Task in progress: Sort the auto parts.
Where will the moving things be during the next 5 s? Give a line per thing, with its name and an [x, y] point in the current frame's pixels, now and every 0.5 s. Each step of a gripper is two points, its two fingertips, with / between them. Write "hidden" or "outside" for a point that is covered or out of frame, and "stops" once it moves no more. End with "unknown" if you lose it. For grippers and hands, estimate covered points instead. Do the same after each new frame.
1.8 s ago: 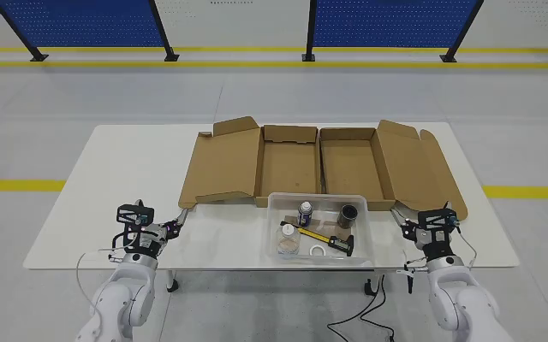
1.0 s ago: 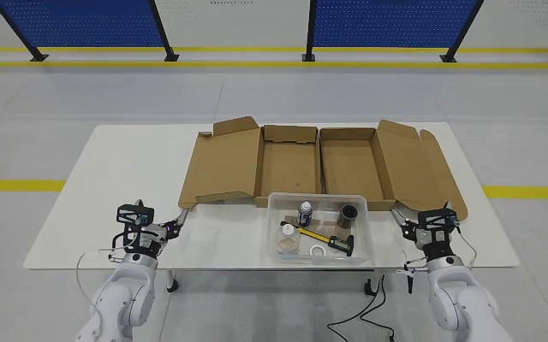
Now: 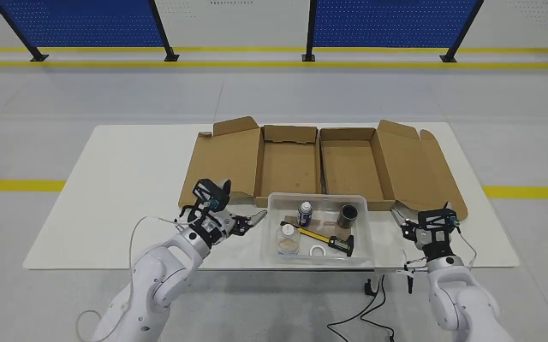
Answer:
clear plastic bottle: [289, 242] [289, 242] [289, 242] [288, 240] [287, 235] [288, 230] [296, 227] [300, 218] [295, 196] [290, 174] [277, 173]
robot's left gripper: [227, 180]/[268, 215] [257, 204]/[291, 245] [273, 211]/[305, 250] [280, 211]/[309, 245] [285, 206]/[300, 221] [292, 202]/[298, 208] [302, 191]/[308, 197] [309, 184]/[315, 191] [318, 138]/[325, 144] [300, 138]/[306, 142] [286, 143]/[292, 146]

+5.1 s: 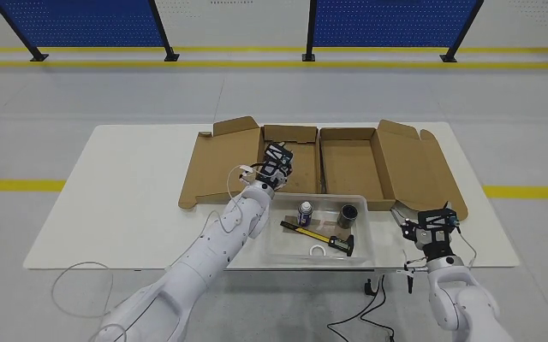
small blue can with white cap: [305, 215] [305, 215] [305, 215] [305, 215] [305, 215] [304, 214] [303, 213] [301, 212] [299, 219] [301, 225] [312, 207]
robot's left gripper: [285, 145]/[291, 149] [270, 134]/[307, 160] [272, 137]/[314, 166] [286, 187]/[321, 227] [282, 199]/[318, 232] [283, 201]/[320, 227] [294, 202]/[322, 220] [300, 199]/[314, 208] [298, 202]/[311, 213] [296, 217]/[309, 230] [309, 196]/[323, 210]

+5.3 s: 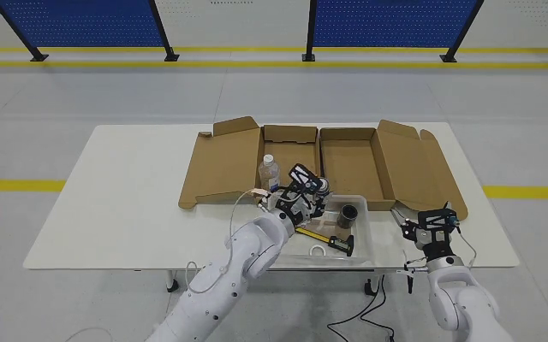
small blue can with white cap: [320, 192] [313, 186] [305, 181] [300, 180] [296, 180] stops
robot's left gripper: [317, 179]/[332, 192] [313, 160]/[327, 170] [302, 164]/[315, 173] [298, 163]/[311, 172] [287, 161]/[314, 178] [296, 150]/[334, 174] [299, 160]/[341, 184] [298, 189]/[344, 210] [306, 209]/[354, 220] [308, 212]/[355, 220] [307, 209]/[354, 214]

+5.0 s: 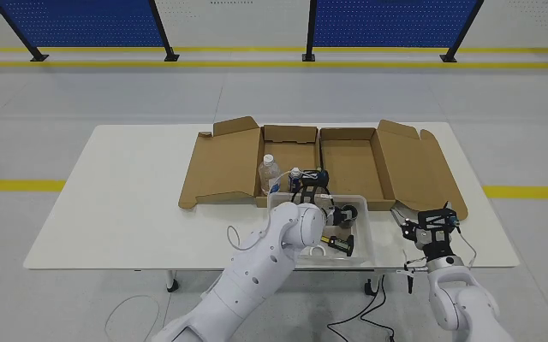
black cylindrical oil filter: [347, 216] [347, 216] [347, 216] [346, 217] [343, 219] [342, 219] [344, 218] [338, 224] [330, 228] [325, 208] [321, 186]
robot's left gripper: [307, 209]/[354, 214] [312, 207]/[358, 210] [317, 210]/[347, 210] [323, 211]/[345, 210] [326, 217]/[342, 218] [334, 220]/[336, 220] [341, 216]/[342, 216] [329, 222]/[330, 222] [320, 229]/[322, 229] [315, 207]/[316, 207] [313, 181]/[315, 181]

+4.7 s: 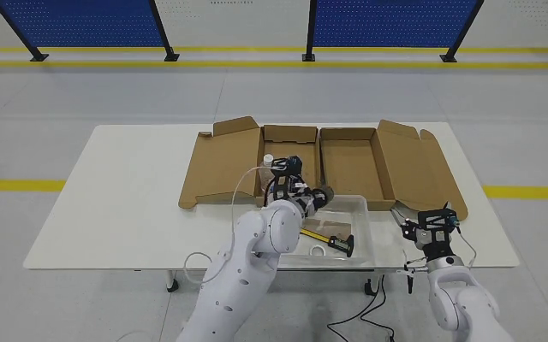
black cylindrical oil filter: [323, 195] [320, 180] [314, 178] [310, 182] [306, 184] [305, 184] [304, 185] [304, 185] [305, 184] [307, 182] hidden
robot's left gripper: [313, 194]/[315, 194] [313, 178]/[314, 178] [309, 178]/[310, 178] [303, 180]/[304, 180] [301, 184]/[302, 184] [300, 184]/[301, 183] [298, 183]/[300, 183] [298, 187]/[299, 186] [296, 188]/[302, 187] [293, 184]/[326, 181] [297, 175]/[343, 170]

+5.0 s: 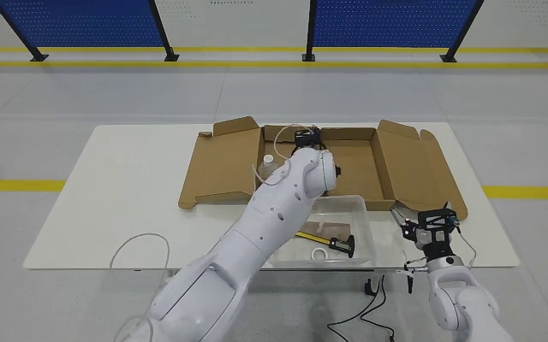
robot's left gripper: [297, 175]/[343, 170] [289, 172]/[344, 172] [232, 198]/[291, 190] [208, 216]/[266, 201] stops
robot's right gripper: [391, 209]/[446, 202] [391, 209]/[446, 202] [391, 209]/[446, 202] [391, 209]/[446, 202] [385, 193]/[442, 179] [344, 208]/[383, 174] [331, 236]/[357, 197] [328, 242]/[347, 200] [330, 239]/[349, 197] [334, 243]/[344, 203] [333, 249]/[336, 226]

